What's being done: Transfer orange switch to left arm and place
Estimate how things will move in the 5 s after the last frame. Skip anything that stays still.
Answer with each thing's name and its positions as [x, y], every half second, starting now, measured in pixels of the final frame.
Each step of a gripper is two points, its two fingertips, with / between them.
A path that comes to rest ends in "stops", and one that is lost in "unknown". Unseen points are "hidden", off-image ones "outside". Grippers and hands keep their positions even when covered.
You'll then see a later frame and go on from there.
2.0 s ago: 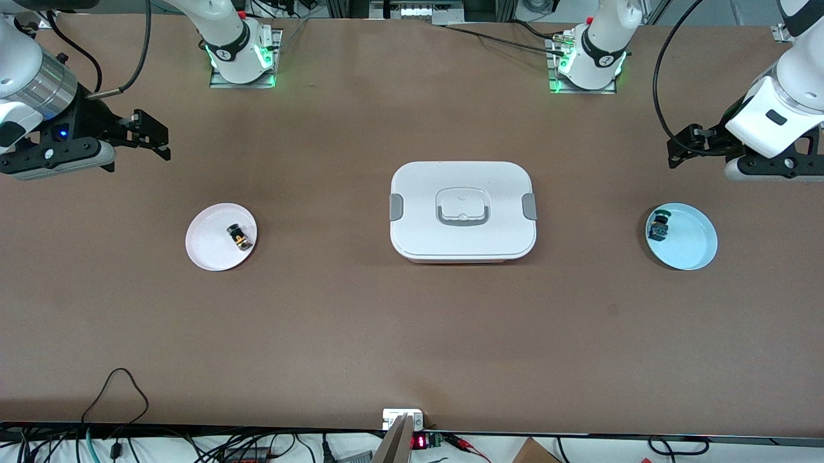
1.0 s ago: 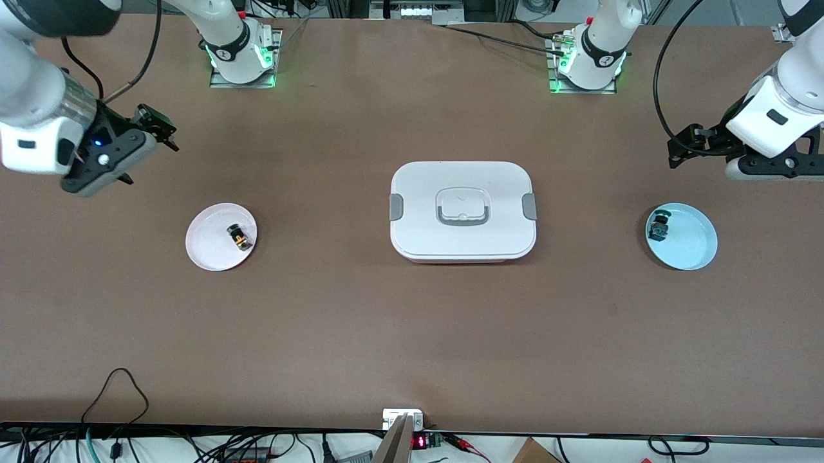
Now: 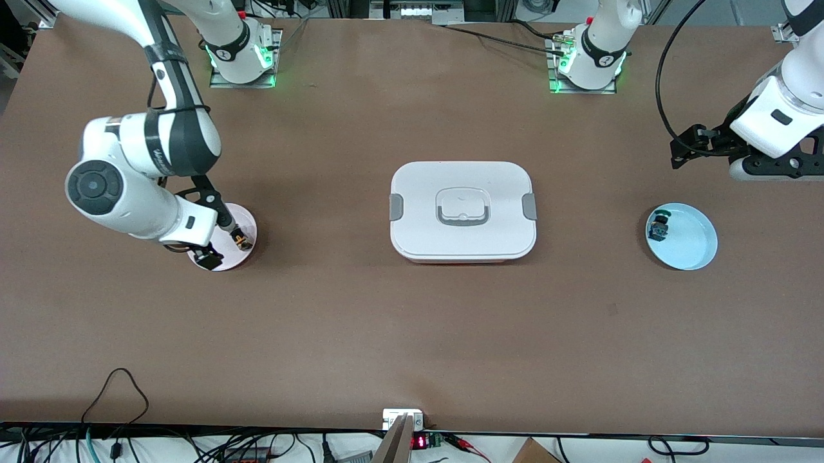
robot's right gripper: [217, 258]/[198, 225] [233, 255]/[213, 226] [241, 253]/[222, 227] [240, 252]/[221, 227] [241, 252]/[222, 227] [243, 252]/[224, 227] [243, 252]/[225, 227] [243, 252]/[225, 227] [245, 251]/[227, 226] [244, 249]/[230, 231] [239, 249]/[225, 230]

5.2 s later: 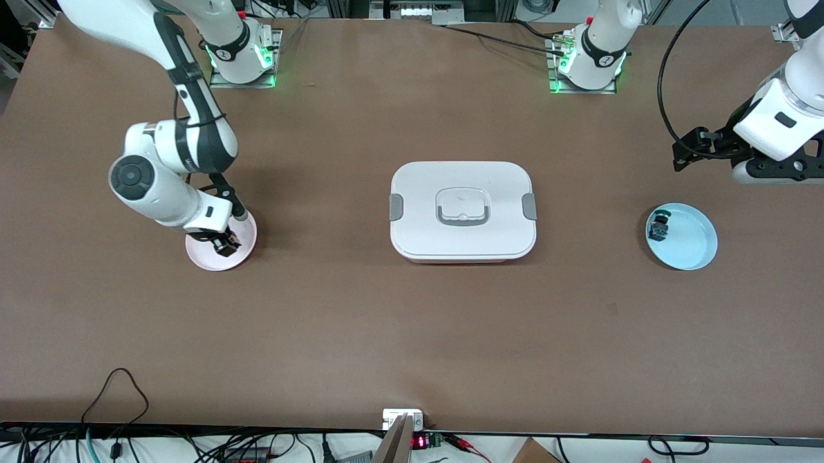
orange and black switch: [228, 239] [192, 231] [157, 219] [171, 213] [190, 208] [235, 201] [280, 195] [337, 190] [417, 190] [470, 190] [481, 190]
robot's left gripper: [677, 167]/[730, 167] [677, 167]/[730, 167] [677, 167]/[730, 167] [677, 167]/[730, 167] [677, 167]/[730, 167] [677, 167]/[729, 167] [659, 159]/[708, 160] [612, 139]/[647, 146] [557, 146]/[572, 160] [524, 162]/[526, 175] [496, 183]/[494, 189]
robot's right gripper: [231, 249]/[219, 228] [188, 240]/[183, 211] [142, 228]/[145, 194] [151, 227]/[154, 192] [195, 218]/[195, 184] [277, 220]/[273, 184] [298, 207]/[291, 169] [338, 202]/[329, 163] [436, 205]/[434, 164] [477, 206]/[478, 165] [483, 208]/[484, 167]

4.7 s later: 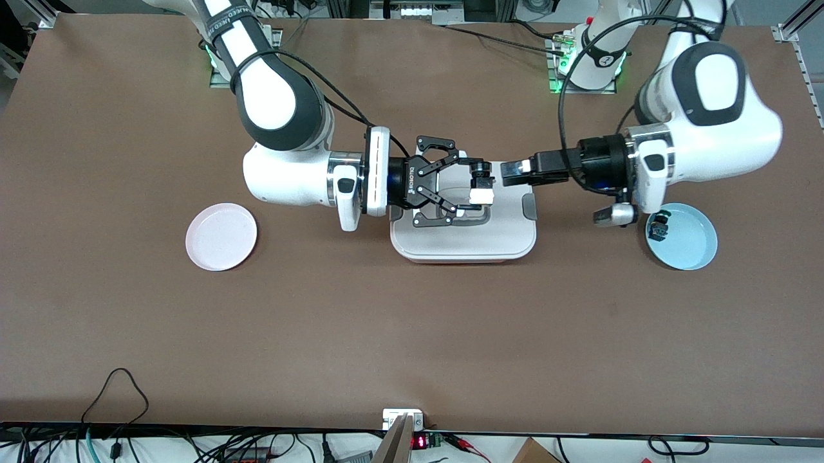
orange and black switch: [482, 189] [481, 191] [480, 192] [487, 187] [492, 191] [497, 194] [517, 203] [562, 221] [630, 230] [688, 229] [703, 232]
robot's left gripper: [502, 172]/[502, 180] [496, 188]/[493, 192] [469, 180]/[469, 184] [459, 177]/[459, 178] [459, 177]/[459, 178] [466, 182]/[466, 183] [478, 189]/[479, 190] [531, 211]/[533, 212] [616, 224]/[618, 225] [679, 219]/[683, 220] [695, 221]/[698, 224]
robot's right gripper: [483, 206]/[484, 165] [482, 208]/[484, 167] [483, 208]/[484, 167] [489, 203]/[490, 162] [489, 203]/[490, 162] [460, 226]/[462, 170] [288, 213]/[272, 158] [214, 200]/[195, 146] [174, 211]/[176, 158] [107, 170]/[148, 134] [74, 147]/[131, 130]

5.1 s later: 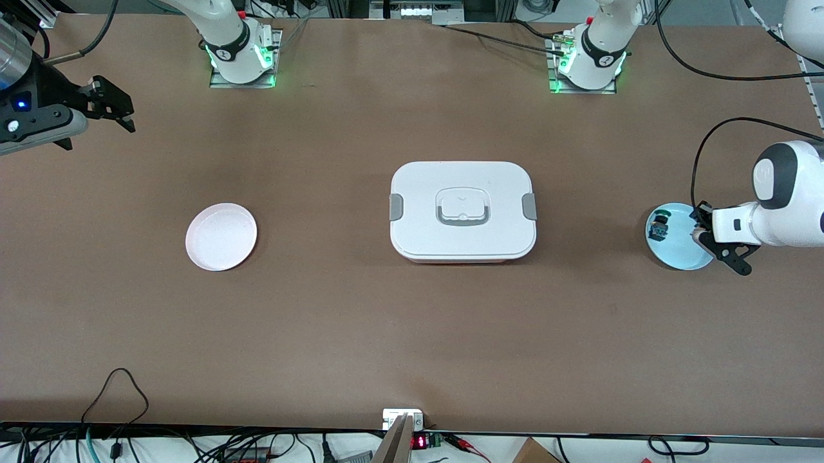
orange and black switch: [704, 233] [705, 244] [700, 245] stops
robot's left gripper: [696, 224]/[699, 227] [702, 240]/[703, 242] [694, 241]/[695, 244] [688, 237]/[691, 248] [687, 227]/[695, 258] [712, 212]/[721, 248] [719, 191]/[743, 227] [703, 179]/[744, 203] [691, 180]/[743, 184] [699, 207]/[749, 200] [698, 184]/[750, 181]
robot's right gripper: [73, 144]/[130, 129] [124, 189]/[172, 178] [123, 196]/[171, 186] [92, 186]/[145, 176] [103, 184]/[155, 173] stops

